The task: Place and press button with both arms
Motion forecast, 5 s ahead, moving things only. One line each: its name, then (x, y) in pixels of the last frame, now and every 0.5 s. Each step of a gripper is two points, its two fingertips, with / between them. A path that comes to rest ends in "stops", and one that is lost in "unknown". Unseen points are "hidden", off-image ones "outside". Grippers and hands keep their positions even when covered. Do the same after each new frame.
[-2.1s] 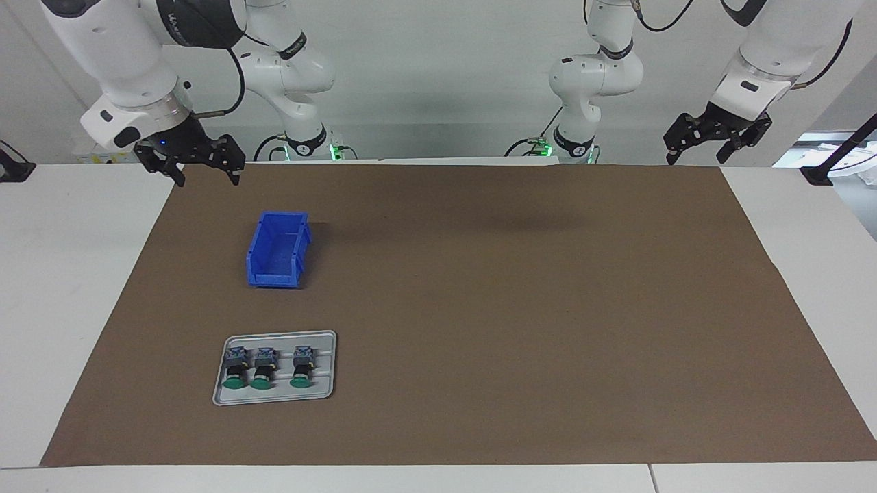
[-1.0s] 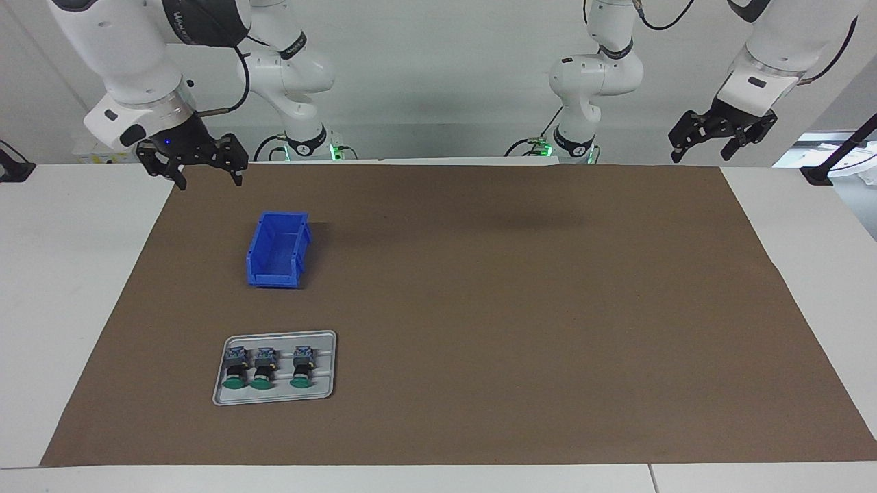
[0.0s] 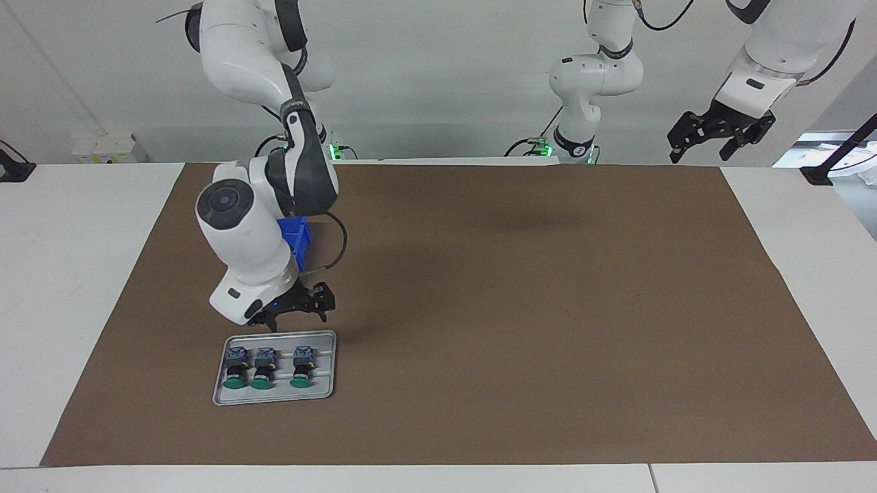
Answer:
green push button: (303, 366) (303, 366) (303, 366) (301, 365) (309, 352) (348, 323) (421, 289) (462, 275) (473, 275) stops
robot's right gripper: (277, 330)/(323, 321) (277, 362)/(319, 354) (283, 368)/(322, 361) (288, 366)/(322, 360) (291, 356)/(309, 353) (337, 317)/(355, 317) (420, 279)/(435, 286) (467, 268)/(475, 280) (476, 266)/(483, 278) (473, 269)/(484, 291) (390, 275)/(412, 304)

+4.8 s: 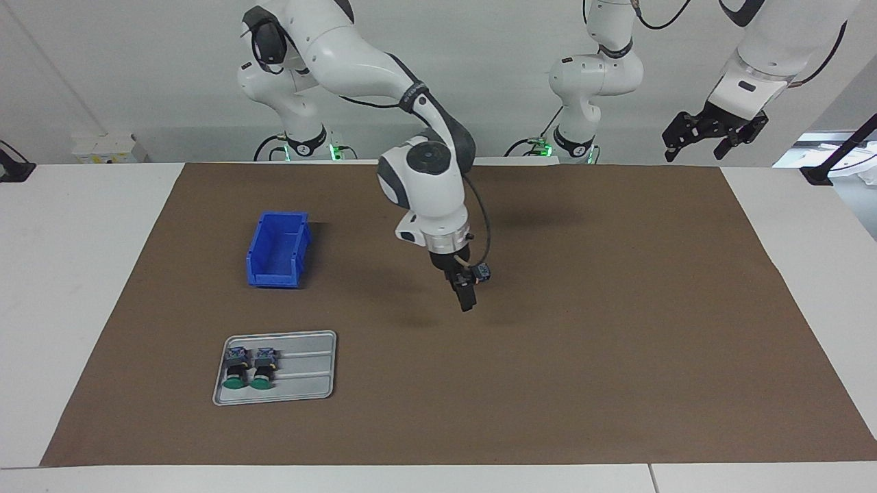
robot's left gripper: (672, 158)/(717, 155) (672, 159)/(716, 154) (669, 161)/(711, 153) (652, 165)/(691, 153) (635, 175)/(670, 157) (611, 195)/(636, 168) (576, 229)/(586, 195) (529, 249)/(529, 214) (496, 262)/(495, 229) (481, 278)/(474, 246) (479, 286)/(468, 255)
robot's right gripper: (449, 279)/(464, 309) (338, 246)/(368, 271) (240, 201)/(283, 213) (165, 169)/(213, 172) (183, 168)/(233, 169) stops

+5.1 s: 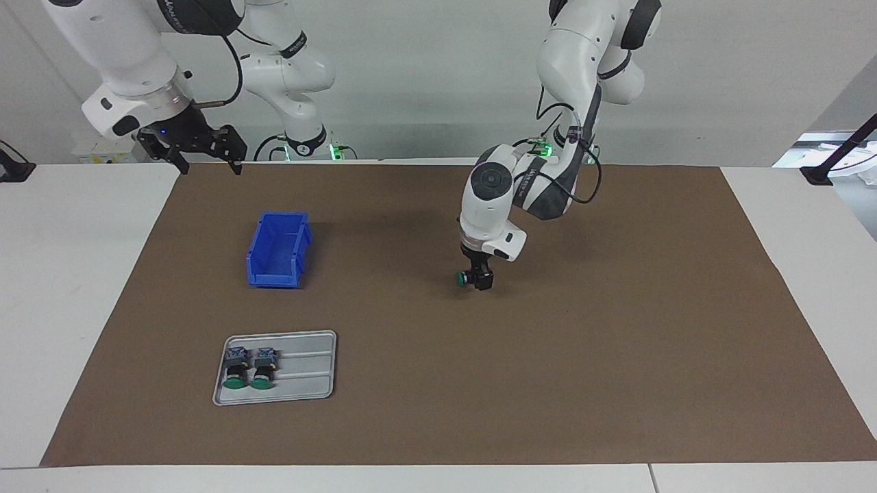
robot's left gripper: (477, 287)/(465, 256) (470, 289)/(459, 261) (469, 290)/(458, 264) (464, 285)/(460, 273) (464, 284)/(460, 273) (479, 280)/(476, 269) (468, 276)/(466, 264) (463, 284)/(460, 271) (458, 286)/(455, 273) (462, 285)/(459, 273) (468, 284)/(465, 272)

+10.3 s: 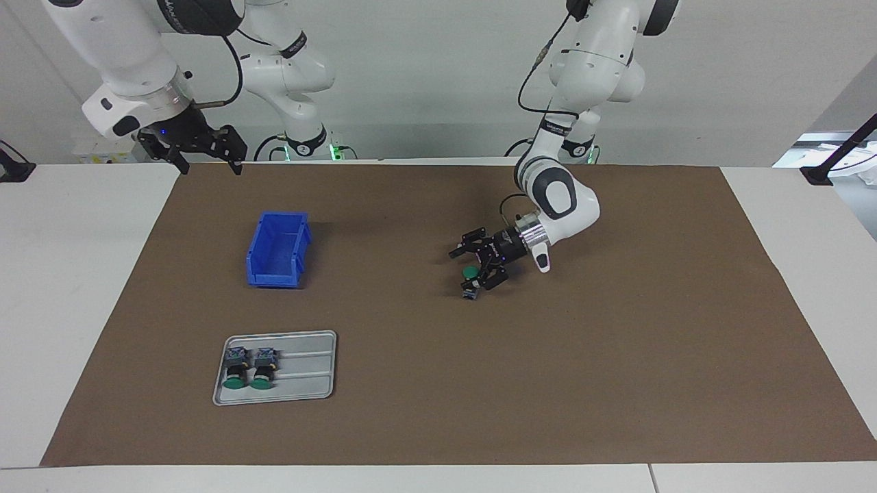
robot's left gripper: (463, 288)/(451, 259) (468, 293)/(454, 264) (471, 289)/(455, 262) (474, 280)/(461, 254) (493, 275)/(483, 252) (532, 270)/(531, 248) (561, 263)/(569, 241) (586, 255)/(602, 234) (598, 254)/(614, 232) (608, 250)/(630, 230) (612, 247)/(641, 230)

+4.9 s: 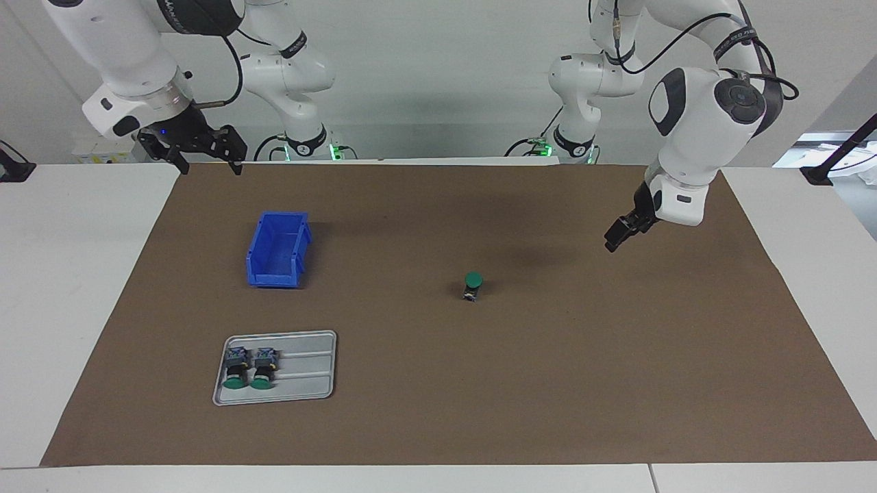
robot's left gripper: (612, 248)/(641, 230) (597, 247)/(629, 231) (554, 241)/(588, 230) (524, 249)/(535, 246) (488, 261)/(492, 260) (477, 276)/(479, 276) (472, 281)/(473, 280) (469, 279)/(471, 278) (469, 280)/(471, 280) (466, 281)/(480, 277) (508, 265)/(544, 252)

